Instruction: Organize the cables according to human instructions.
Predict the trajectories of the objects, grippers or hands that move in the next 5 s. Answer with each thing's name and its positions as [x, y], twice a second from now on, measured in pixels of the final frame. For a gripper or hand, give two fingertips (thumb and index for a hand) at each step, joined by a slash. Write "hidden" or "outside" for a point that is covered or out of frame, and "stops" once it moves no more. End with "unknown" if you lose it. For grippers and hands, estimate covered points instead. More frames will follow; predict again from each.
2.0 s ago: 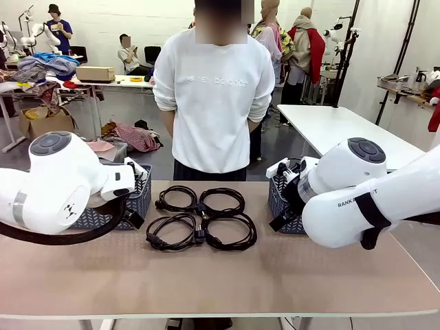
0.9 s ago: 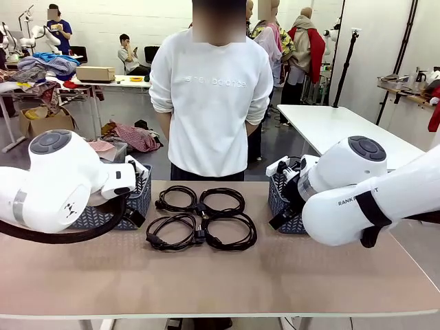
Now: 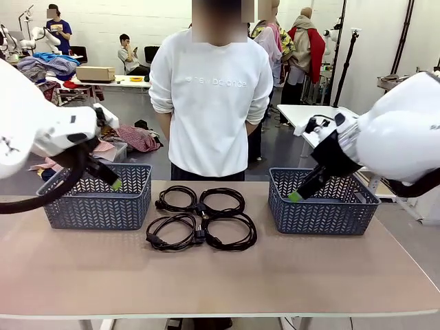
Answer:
hand on the left: outside outside outside [177, 182]/[171, 189] [178, 180]/[172, 187] [146, 136]/[141, 142] [128, 142]/[120, 156] [124, 149]/[115, 168] [120, 150]/[113, 169] stops
robot's left gripper: [117, 186]/[97, 172] [97, 172]/[83, 162] [77, 168]/[63, 158] [82, 168]/[68, 158] [81, 168]/[67, 159] [81, 168]/[67, 159] [81, 168]/[67, 159] [81, 168]/[67, 159] [81, 168]/[67, 159] [114, 184]/[106, 166] [150, 213]/[149, 190]
robot's right gripper: [305, 183]/[291, 199] [314, 176]/[302, 187] [312, 174]/[303, 183] stops

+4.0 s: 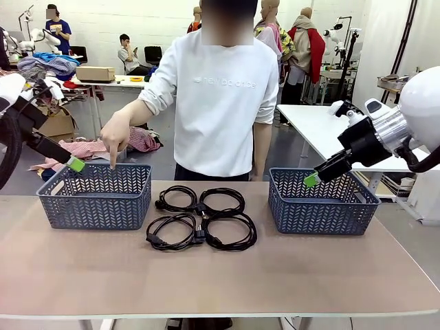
robot's left gripper: [81, 168]/[67, 159] [114, 184]/[106, 166] [150, 213]/[149, 190] [164, 237]/[165, 212] [164, 238]/[165, 212] [168, 245]/[170, 220] [170, 259]/[174, 234] [175, 257]/[177, 235] [172, 257]/[175, 235] [175, 256]/[176, 242] [176, 250]/[176, 248]

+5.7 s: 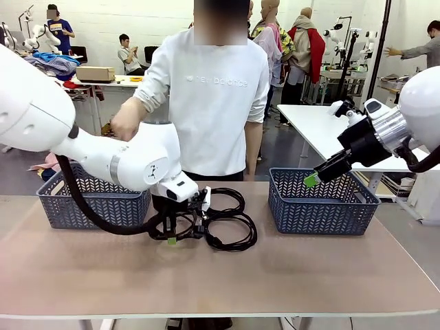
coiled black power cable: [175, 225] [173, 178] [147, 166] [114, 164] [101, 174] [101, 193] [101, 205] stops
hand on the left: [132, 137]/[125, 147] [163, 170]/[158, 178] [169, 178]/[165, 186] stops
robot's left gripper: [173, 243]/[173, 239] [176, 196]/[176, 193] [141, 165]/[140, 162] [106, 170]/[105, 167] [101, 182]/[100, 179] [105, 189]/[103, 182] [105, 189]/[99, 174] [102, 191]/[95, 175] [105, 188]/[96, 173] [108, 188]/[99, 173] [125, 182]/[115, 167]

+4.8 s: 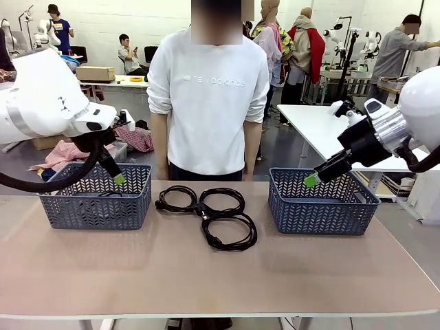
hand on the left: [168, 180]/[164, 188] [168, 180]/[164, 188] [169, 180]/[164, 187] [168, 173]/[165, 181] [143, 132]/[137, 140] [136, 142]/[129, 153] [129, 153]/[120, 166] [124, 151]/[115, 168] [120, 151]/[113, 170] [117, 152]/[110, 170] [114, 152]/[108, 170]
hand on the right: [243, 182]/[246, 190] [243, 182]/[246, 190] [244, 182]/[247, 190] [245, 182]/[249, 190] [249, 182]/[253, 190] [249, 183]/[253, 191] [249, 184]/[253, 192] [251, 181]/[255, 189] [245, 181]/[249, 188] stops
robot's left gripper: [120, 183]/[110, 167] [132, 186]/[122, 169] [137, 203]/[131, 185] [139, 206]/[134, 188] [139, 205]/[133, 187] [139, 205]/[133, 187] [139, 205]/[133, 187] [148, 204]/[144, 185] [174, 196]/[176, 177] stops

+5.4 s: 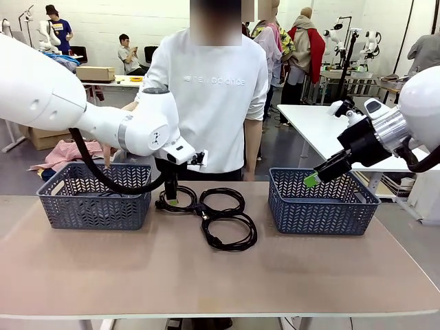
coiled black power cable: [179, 199] [179, 199] [179, 199] [179, 199] [179, 199] [179, 191] [180, 183] [179, 170] [169, 142] [131, 141] [108, 158]
hand on the left: [113, 152]/[107, 168] [114, 152]/[108, 168] [114, 152]/[108, 168] [115, 152]/[109, 168] [115, 152]/[109, 168] [130, 150]/[125, 165] [146, 148]/[142, 161] [160, 151]/[157, 161] [170, 173]/[166, 178] stops
robot's left gripper: [174, 203]/[176, 185] [173, 213]/[176, 194] [173, 219]/[177, 201] [174, 220]/[177, 205] [175, 219]/[176, 212] [175, 215]/[175, 214] [176, 210]/[177, 207] [179, 182]/[179, 179] [173, 153]/[173, 149] [129, 152]/[129, 149] [107, 170]/[106, 166]

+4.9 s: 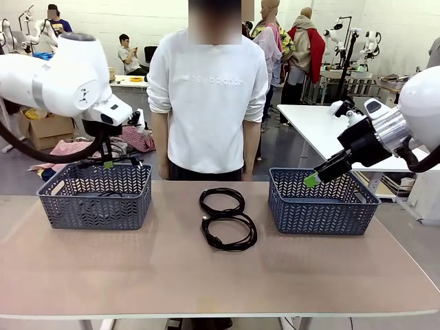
coiled black power cable: [109, 155] [105, 166] [101, 175] [98, 182] [94, 190] stops
robot's left gripper: [110, 166]/[109, 163] [104, 177]/[103, 174] [105, 185]/[102, 176] [106, 186]/[99, 170] [107, 181]/[99, 165] [108, 180]/[100, 164] [120, 177]/[112, 161] [143, 178]/[135, 162] [147, 190]/[143, 175] [157, 198]/[154, 183] [157, 198]/[154, 182]

